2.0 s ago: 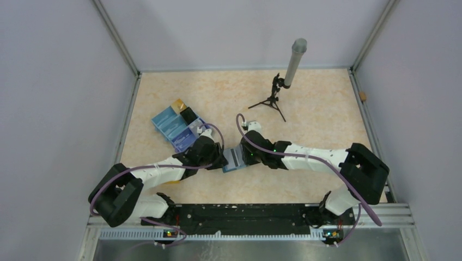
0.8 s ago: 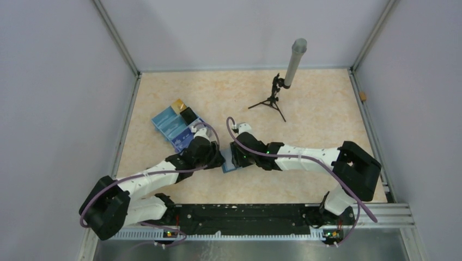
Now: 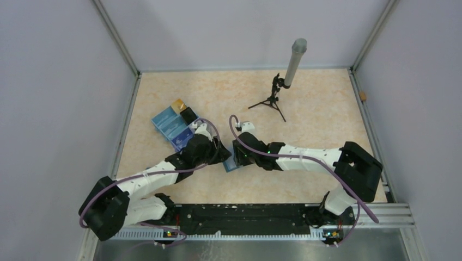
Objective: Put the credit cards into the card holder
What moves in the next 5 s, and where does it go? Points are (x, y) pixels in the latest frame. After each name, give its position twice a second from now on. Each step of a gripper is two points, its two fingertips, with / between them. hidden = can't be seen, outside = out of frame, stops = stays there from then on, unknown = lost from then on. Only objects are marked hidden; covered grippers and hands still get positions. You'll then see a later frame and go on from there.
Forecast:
robot's left gripper: (222, 155)/(230, 153) (224, 156)/(232, 154) (201, 142)/(219, 140) (176, 116)/(194, 115) (177, 111)/(191, 114) (178, 111)/(189, 113) (179, 111)/(187, 113) (177, 111)/(185, 112) (175, 110)/(180, 112) (178, 114)/(178, 114) (181, 118)/(181, 118)
robot's right gripper: (235, 159)/(242, 157) (242, 157)/(247, 156) (255, 158)/(266, 157) (252, 148)/(266, 145) (255, 150)/(268, 147) stops

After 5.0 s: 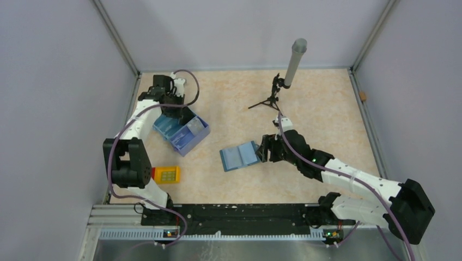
robot's left gripper: (181, 117)/(181, 117) (173, 117)/(173, 117) (169, 124)/(178, 124) (168, 112)/(182, 111) (175, 109)/(187, 110) (178, 113)/(186, 114) (176, 112)/(184, 113) (176, 111)/(179, 111) (179, 112)/(179, 112) (180, 113)/(180, 113) (176, 116)/(176, 116)

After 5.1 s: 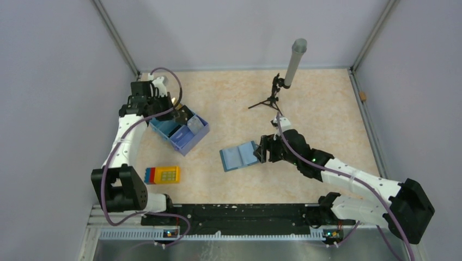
black credit card: (183, 114) (217, 140) (236, 160) (233, 166) (231, 166) (239, 158) (249, 149) (246, 152) (245, 153) (244, 155) (242, 156)
robot's left gripper: (179, 115)/(179, 115) (210, 135)/(210, 135) (234, 157)/(234, 157) (235, 158)/(235, 158) (236, 157)/(236, 157) (236, 153)/(237, 154) (219, 148)/(233, 147) (217, 156)/(229, 152) (219, 158)/(227, 155) stops
robot's right gripper: (254, 152)/(267, 148) (243, 149)/(254, 139) (240, 160)/(245, 152) (237, 164)/(238, 161) (234, 165)/(235, 162) (233, 161)/(233, 161) (251, 150)/(251, 150) (248, 154)/(248, 154) (247, 154)/(247, 154) stops

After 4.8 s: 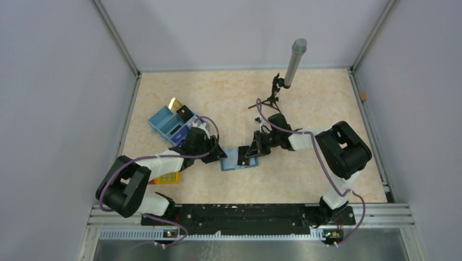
blue card holder: (239, 158) (239, 158) (240, 159) (245, 158) stops
robot's left gripper: (221, 158)/(227, 156) (222, 158)/(227, 156) (222, 158)/(227, 156) (222, 158)/(227, 157) (224, 158)/(229, 157) (229, 159)/(233, 157) (229, 159)/(233, 157) (229, 159)/(233, 157) (228, 159)/(233, 157) (196, 118)/(213, 116) (172, 110)/(189, 110)
robot's right gripper: (246, 157)/(246, 157) (242, 158)/(242, 158) (239, 159)/(239, 159) (240, 154)/(246, 155) (242, 154)/(249, 153) (238, 158)/(244, 157) (243, 155)/(251, 153) (241, 156)/(248, 154) (237, 156)/(245, 154) (246, 143)/(257, 139) (251, 151)/(261, 146)

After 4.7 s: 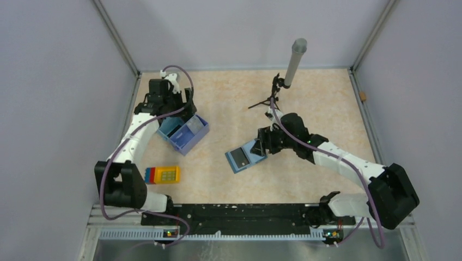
robot's left gripper: (178, 111)/(195, 110) (171, 110)/(185, 111) (175, 109)/(185, 110) (176, 110)/(184, 111) (176, 110)/(181, 111) (174, 109)/(178, 110) (175, 109)/(175, 109) (179, 112)/(179, 112) (184, 111)/(184, 111) (188, 115)/(189, 115) (186, 115)/(187, 115)

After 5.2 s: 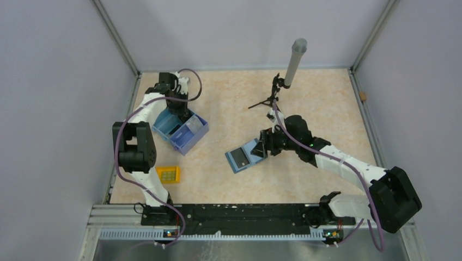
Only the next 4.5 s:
black credit card: (185, 113) (185, 113) (182, 110) (218, 128) (244, 160) (246, 152) (246, 149) (246, 149) (241, 152) (240, 157)
robot's left gripper: (186, 116)/(187, 116) (188, 119)/(188, 119) (183, 105)/(183, 105) (220, 129)/(220, 129) (243, 158)/(243, 158) (243, 153)/(247, 157) (249, 153)/(250, 154) (248, 149)/(249, 149) (242, 149)/(242, 149) (238, 157)/(238, 157)
robot's right gripper: (251, 152)/(261, 147) (252, 151)/(261, 147) (253, 151)/(262, 147) (253, 150)/(262, 143) (249, 160)/(253, 151) (247, 161)/(247, 161) (245, 157)/(245, 157) (245, 159)/(245, 159) (249, 153)/(257, 148) (260, 154)/(272, 152)

